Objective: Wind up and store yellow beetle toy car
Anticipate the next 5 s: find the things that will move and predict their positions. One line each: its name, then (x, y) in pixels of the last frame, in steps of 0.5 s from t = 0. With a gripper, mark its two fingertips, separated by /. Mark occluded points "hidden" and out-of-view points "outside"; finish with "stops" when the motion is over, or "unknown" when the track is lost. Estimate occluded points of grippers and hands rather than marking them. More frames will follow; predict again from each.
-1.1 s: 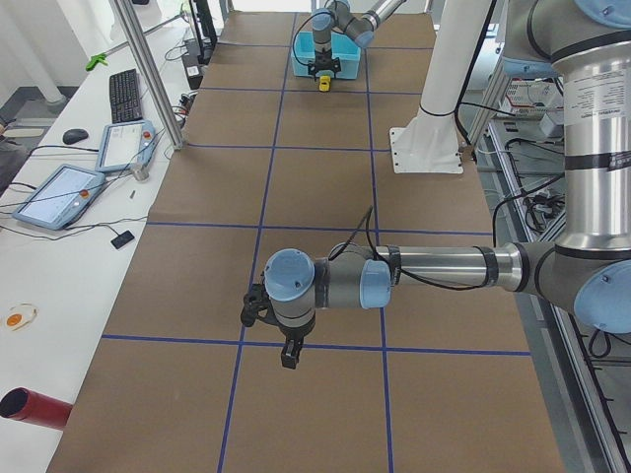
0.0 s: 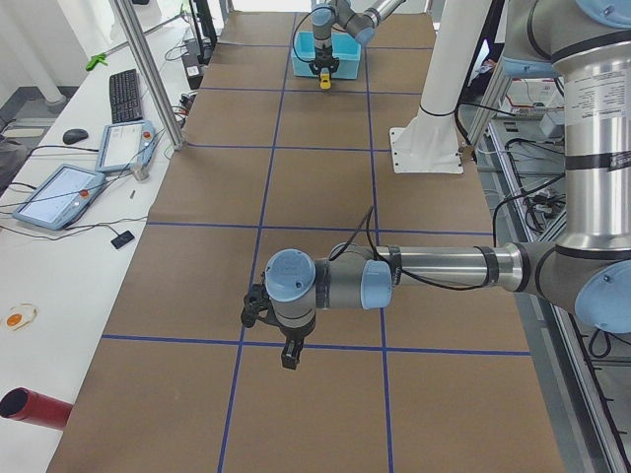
yellow beetle toy car: (325, 81) (325, 59) (325, 38) (326, 43) (327, 47) (328, 50) (329, 53) (330, 55) stops
robot's right gripper: (331, 81)/(323, 83) (325, 55)/(315, 56) (331, 38)/(322, 39) (332, 45)/(324, 47) (334, 50)/(326, 51) (334, 52)/(326, 54) (336, 55)/(327, 57) (336, 57)/(328, 59) (338, 56)/(326, 59) (338, 51)/(321, 54) (329, 27)/(312, 27)

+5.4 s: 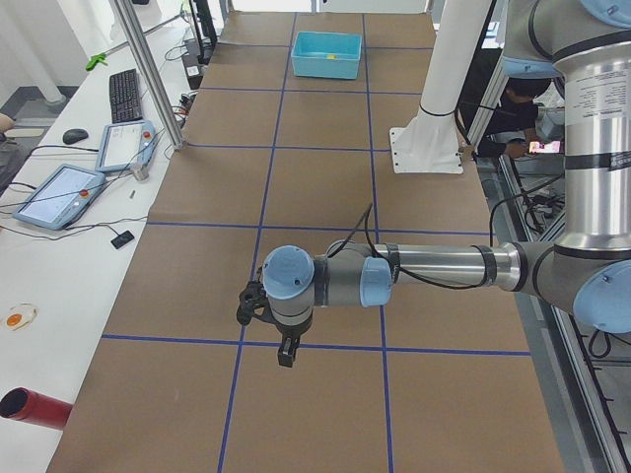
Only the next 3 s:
robot's right gripper: (326, 8)/(313, 5) outside outside (321, 1)/outside (318, 4)/outside stops

